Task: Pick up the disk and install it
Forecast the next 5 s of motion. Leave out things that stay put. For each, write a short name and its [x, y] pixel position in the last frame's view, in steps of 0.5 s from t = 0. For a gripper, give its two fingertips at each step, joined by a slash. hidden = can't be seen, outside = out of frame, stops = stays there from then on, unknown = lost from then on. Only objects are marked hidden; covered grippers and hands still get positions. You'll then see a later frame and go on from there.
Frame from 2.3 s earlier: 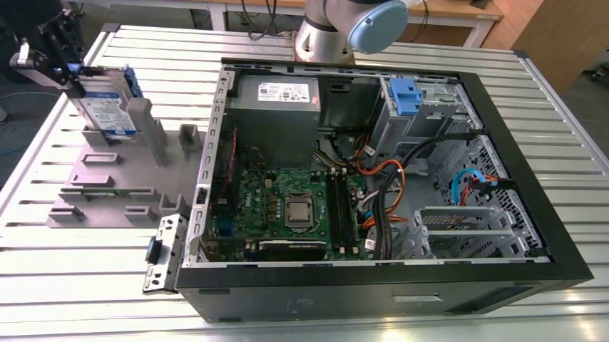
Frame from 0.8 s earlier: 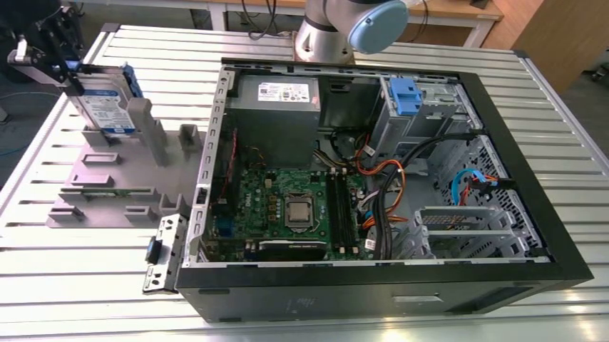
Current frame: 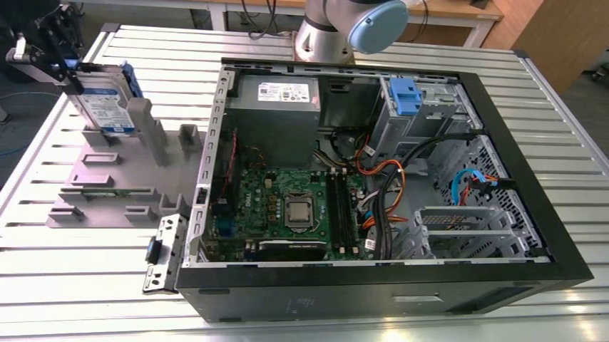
gripper: [83, 83]/[76, 94] [83, 82]/[76, 94] [83, 83]/[76, 94] [83, 83]/[76, 94] [82, 82]/[76, 94] [81, 81]/[74, 92] [80, 78]/[73, 89] [78, 76]/[71, 87] [77, 73]/[70, 85] stops

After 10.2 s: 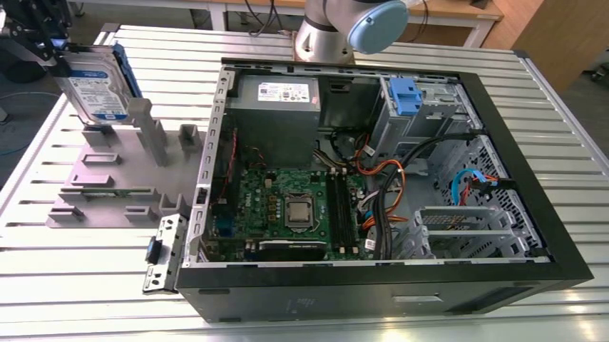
hard disk in blue caddy: [102, 88] [100, 86] [99, 84] [98, 81] [96, 79] [95, 77] stops
gripper: [72, 66]/[64, 77] [70, 63]/[63, 75] [69, 61]/[61, 72] [67, 58]/[59, 69] [66, 55]/[58, 67] [65, 54]/[57, 65] stops

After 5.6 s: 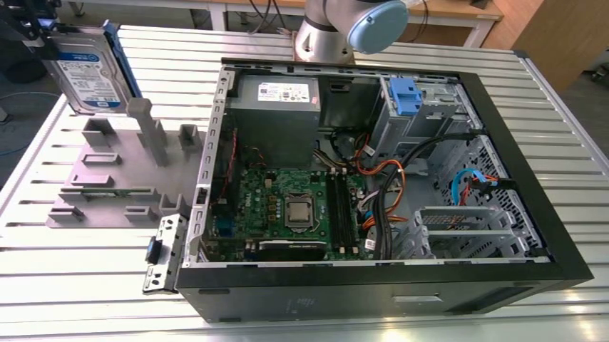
hard disk in blue caddy: [93, 73] [92, 72] [91, 70] [91, 70] [91, 69] [91, 69] [90, 68] [89, 65] [88, 63] stops
gripper: [61, 49]/[53, 60] [61, 47]/[52, 59] [60, 46]/[52, 58] [59, 45]/[51, 57] [59, 45]/[51, 56] [59, 44]/[51, 56] [58, 44]/[50, 55] [57, 41]/[49, 53] [55, 38]/[47, 50] stops

